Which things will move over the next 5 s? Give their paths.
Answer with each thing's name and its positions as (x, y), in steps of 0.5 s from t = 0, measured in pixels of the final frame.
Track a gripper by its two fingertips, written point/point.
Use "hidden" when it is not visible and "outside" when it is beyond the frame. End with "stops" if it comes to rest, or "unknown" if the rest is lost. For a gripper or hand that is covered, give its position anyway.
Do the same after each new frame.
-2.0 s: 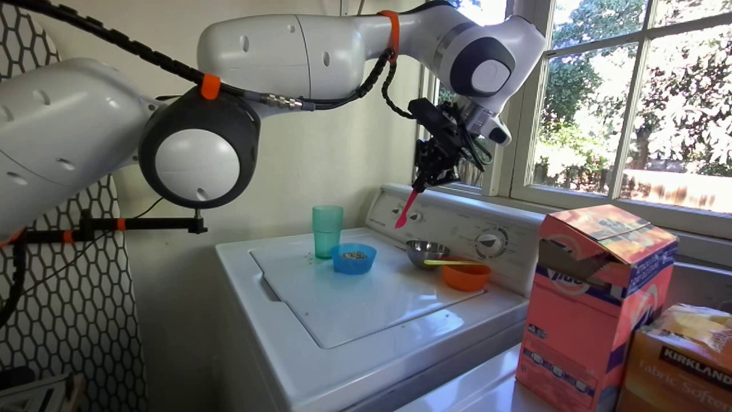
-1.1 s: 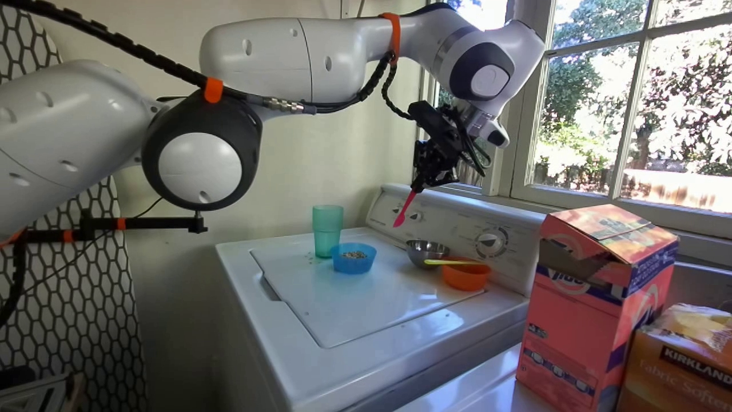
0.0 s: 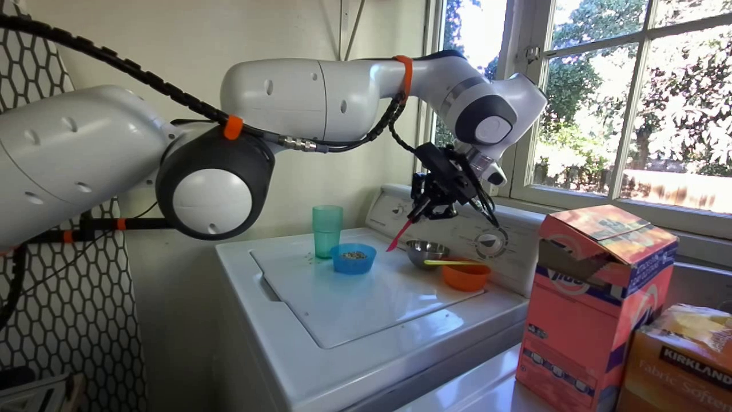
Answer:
pink plastic spoon: (403, 231) (399, 231) (376, 230) (358, 230) (355, 232) (361, 233) (368, 234) (374, 235) (376, 235) (372, 239) (364, 244)
gripper: (414, 224)/(411, 220) (412, 221)/(409, 218) (405, 206)/(401, 204) (374, 218)/(370, 215) (373, 217)/(369, 214) (380, 213)/(376, 210) (388, 221)/(385, 219) (385, 224)/(382, 222) (388, 226)/(384, 224) (385, 230)/(382, 228) (377, 238)/(374, 236)

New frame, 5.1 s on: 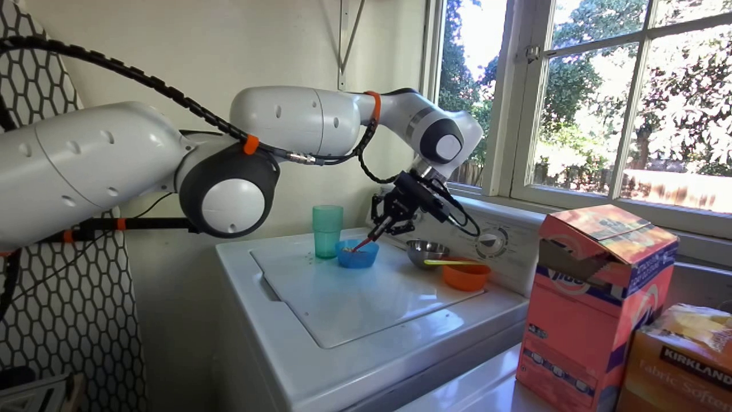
pink plastic spoon: (361, 245) (352, 248) (340, 247) (329, 242) (331, 236) (326, 239) (328, 230) (328, 211) (327, 192) (325, 184) (325, 182)
blue bowl with cereal: (357, 253) (344, 255) (334, 258) (327, 259) stops
gripper: (373, 241)/(370, 239) (361, 248)/(358, 245) (353, 246)/(351, 242) (341, 242)/(340, 238) (343, 236)/(341, 233) (339, 241)/(338, 237) (341, 240)/(340, 236) (344, 216)/(343, 211) (339, 197)/(338, 193) (338, 187)/(336, 183) (337, 189)/(336, 185)

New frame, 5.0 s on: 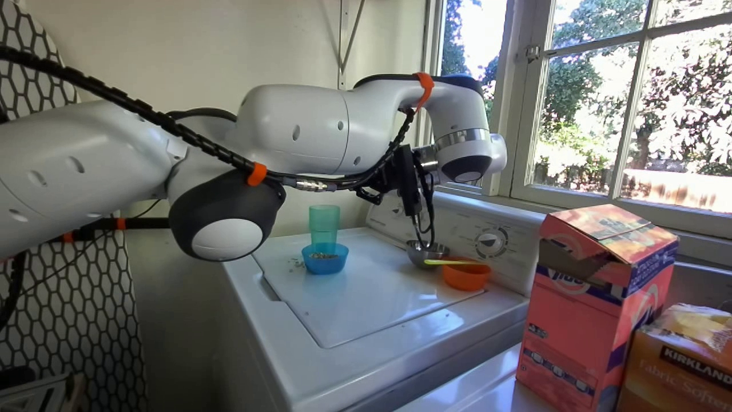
pink plastic spoon: (325, 182) (329, 184) (333, 185) (335, 188) (338, 190) (339, 192) (337, 195) (335, 197) (332, 201) (328, 205) (325, 209)

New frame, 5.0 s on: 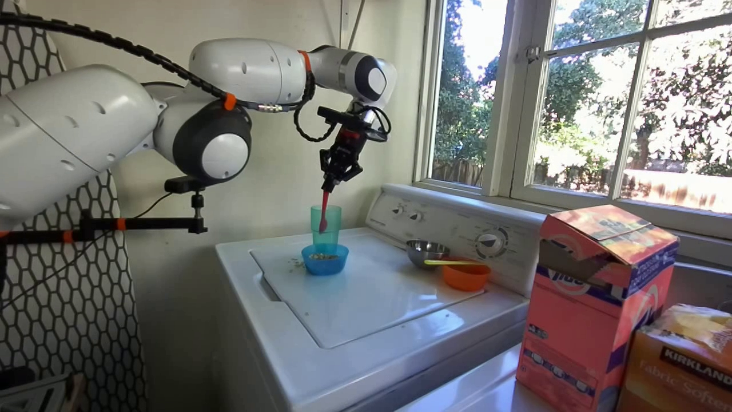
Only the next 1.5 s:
pink plastic spoon: (325, 209) (328, 221) (328, 228) (327, 230)
gripper: (329, 193)/(326, 191) (334, 201)/(331, 200) (335, 206)/(323, 201) (344, 198)/(318, 186)

